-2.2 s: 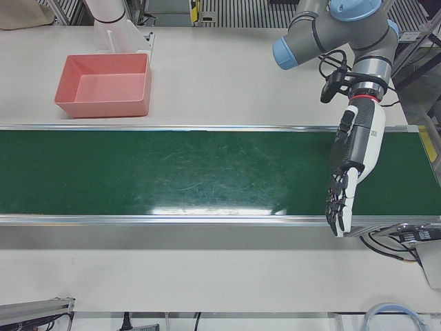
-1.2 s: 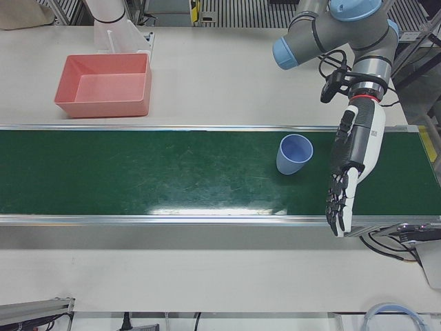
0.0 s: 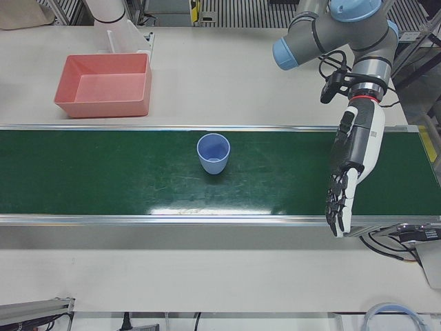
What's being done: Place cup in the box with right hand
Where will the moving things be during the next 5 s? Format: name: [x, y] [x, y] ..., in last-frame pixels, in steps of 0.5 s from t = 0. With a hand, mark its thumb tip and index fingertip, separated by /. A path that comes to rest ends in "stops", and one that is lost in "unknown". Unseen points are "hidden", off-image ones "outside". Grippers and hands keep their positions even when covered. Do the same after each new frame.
blue plastic cup: [214, 153] [183, 153] [153, 152] [123, 152] [93, 152] [60, 152] [31, 152] [18, 152] hidden hidden hidden

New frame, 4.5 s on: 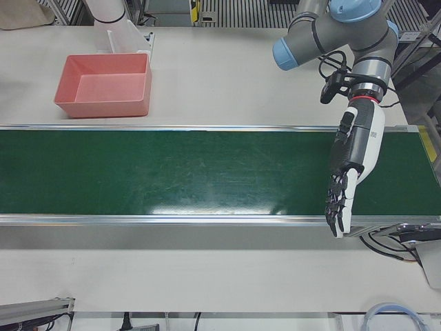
blue plastic cup: hidden hidden hidden hidden [3, 57] [26, 50] [57, 41] [78, 62] [96, 92] [107, 89] [119, 86]
left robot hand: outside outside outside outside [17, 43]/[14, 73] [39, 34]/[38, 68] [70, 21]/[69, 62] [59, 20]/[55, 66] [35, 22]/[26, 72] outside outside

